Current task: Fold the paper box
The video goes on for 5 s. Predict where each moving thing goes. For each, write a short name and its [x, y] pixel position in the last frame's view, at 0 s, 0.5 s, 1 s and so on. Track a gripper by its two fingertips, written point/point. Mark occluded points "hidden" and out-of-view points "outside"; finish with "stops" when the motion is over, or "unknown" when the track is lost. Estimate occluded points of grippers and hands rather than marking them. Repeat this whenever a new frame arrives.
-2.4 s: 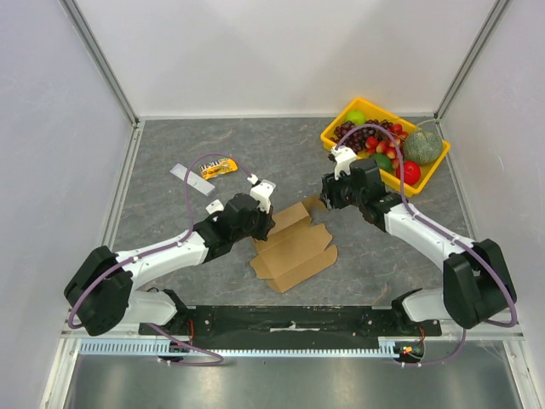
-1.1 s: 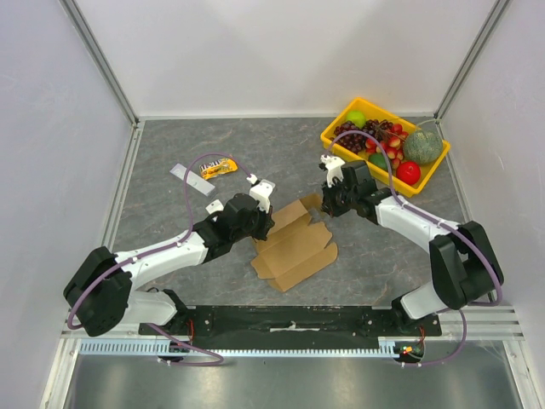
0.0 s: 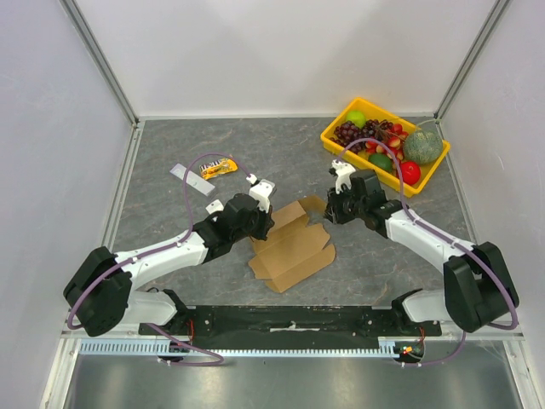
brown cardboard box: [292, 245] [292, 244] [292, 244] [292, 243] [292, 243] [292, 243] [289, 240] [283, 234] stops
robot's left gripper: [273, 222]/[273, 222] [273, 222]/[273, 222] [273, 223]/[273, 223] [277, 214]/[277, 214] [299, 232]/[299, 232] [302, 234]/[302, 234] [314, 232]/[314, 232] [322, 238]/[322, 238] [318, 236]/[318, 236] stops
robot's right gripper: [324, 215]/[327, 213] [323, 231]/[323, 231] [323, 237]/[323, 237] [323, 236]/[323, 236] [323, 212]/[328, 210] [319, 197]/[327, 194] [322, 203]/[323, 202] [322, 203]/[322, 203] [322, 203]/[322, 203] [321, 203]/[321, 203] [320, 210]/[320, 210]

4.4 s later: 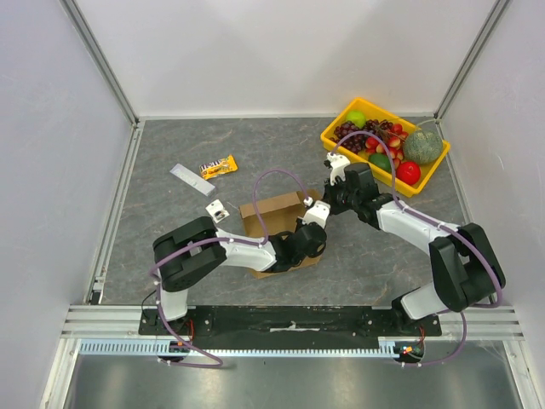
robot's left gripper: [315, 234]/[315, 234] [315, 236]/[315, 236] [316, 236]/[316, 236] [316, 236]/[316, 236] [322, 234]/[322, 234] [284, 194]/[289, 196] [256, 200]/[264, 202] [257, 210]/[265, 213] [256, 212]/[264, 215] [259, 215]/[267, 217] [260, 215]/[267, 218]
robot's right gripper: [321, 203]/[321, 203] [320, 209]/[320, 209] [322, 217]/[322, 217] [320, 220]/[320, 220] [320, 221]/[320, 221] [321, 221]/[321, 221] [320, 222]/[320, 222] [318, 223]/[318, 223] [311, 227]/[311, 227] [304, 229]/[305, 229] [297, 232]/[300, 230]

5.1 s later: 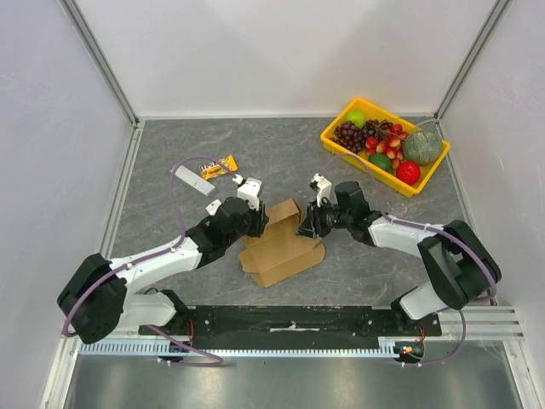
robot's left gripper: [260, 216]/[268, 218] [261, 216]/[268, 219] [261, 216]/[268, 219] [261, 216]/[268, 219] [261, 216]/[268, 219] [262, 216]/[269, 219] [263, 217]/[270, 220] [261, 213]/[269, 216] [239, 199]/[254, 201] [244, 205]/[258, 207] [248, 206]/[261, 208]
robot's right gripper: [296, 232]/[299, 230] [292, 231]/[299, 223] [305, 211]/[318, 202] [301, 222]/[312, 212] [293, 225]/[302, 214] [288, 226]/[297, 214] [283, 225]/[290, 214] [280, 224]/[287, 214] [278, 222]/[286, 211] [275, 220]/[282, 209] [273, 219]/[279, 209]

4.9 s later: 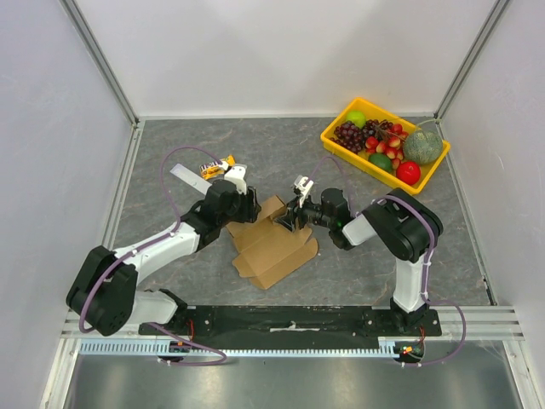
brown cardboard box: [272, 242] [270, 245] [270, 245] [273, 246] [275, 245] [275, 245] [276, 244] [279, 244] [279, 244] [281, 243] [289, 241]
robot's left gripper: [246, 205]/[260, 208] [252, 207]/[264, 211] [254, 210]/[266, 213] [256, 213]/[267, 216] [257, 213]/[269, 217] [250, 210]/[263, 213] [251, 207]/[272, 215] [251, 221]/[271, 235] [251, 219]/[263, 228] [249, 217]/[257, 224] [254, 216]/[254, 217]
robot's right gripper: [274, 219]/[280, 209] [269, 217]/[274, 209] [269, 215]/[273, 210] [270, 212]/[273, 210] [270, 212]/[274, 209] [275, 221]/[285, 211] [293, 198]/[311, 191] [330, 199]/[352, 200] [334, 203]/[356, 205] stops

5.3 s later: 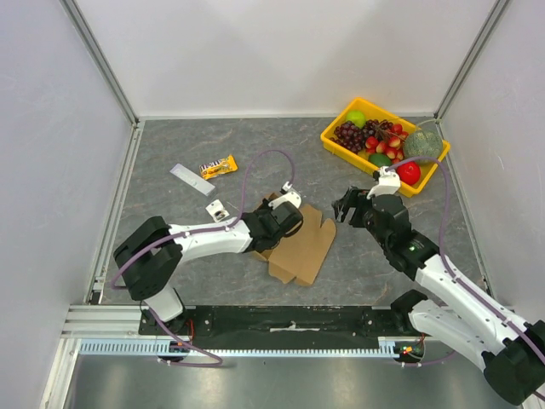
brown cardboard box: [293, 239] [292, 227] [290, 222] [292, 222] [295, 220] [300, 214] [302, 198] [303, 208] [301, 213] stops
robot's left gripper: [254, 215]/[254, 215] [256, 222]/[256, 222] [260, 221]/[260, 221] [262, 221]/[262, 221] [262, 223]/[267, 224] [259, 205]/[273, 208] [216, 192]/[237, 190] [209, 220]/[232, 212] [207, 218]/[226, 209] [211, 213]/[221, 208] [214, 212]/[222, 209]
robot's right gripper: [335, 202]/[358, 204] [335, 208]/[359, 211] [324, 212]/[345, 216] [316, 213]/[332, 217] [316, 210]/[319, 210] [318, 199]/[318, 199] [308, 174]/[308, 174] [306, 189]/[306, 189] [304, 189]/[304, 189] stops

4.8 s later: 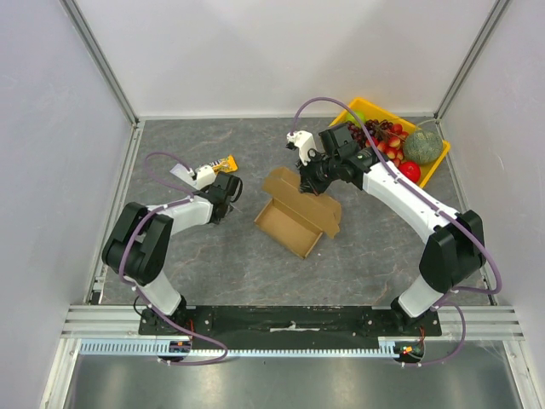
brown cardboard box: [299, 212] [301, 216] [299, 218] [298, 224] stops
small white packet: hidden hidden [261, 210] [278, 217] [291, 247] [299, 257] [307, 242] stops
robot's left gripper: [213, 212]/[221, 208] [218, 201]/[225, 198] [242, 203]/[249, 204] [274, 219]/[282, 220] [270, 213]/[286, 218] [228, 191]/[249, 192] [226, 205]/[243, 206] [243, 210]/[258, 216] [249, 209]/[263, 216] [255, 207]/[265, 213] [262, 210]/[265, 212]
robot's right gripper: [301, 189]/[301, 189] [303, 193]/[303, 193] [303, 194]/[303, 194] [301, 197]/[301, 197] [302, 201]/[302, 201] [298, 198]/[298, 198] [293, 197]/[293, 197] [292, 202]/[292, 202] stops

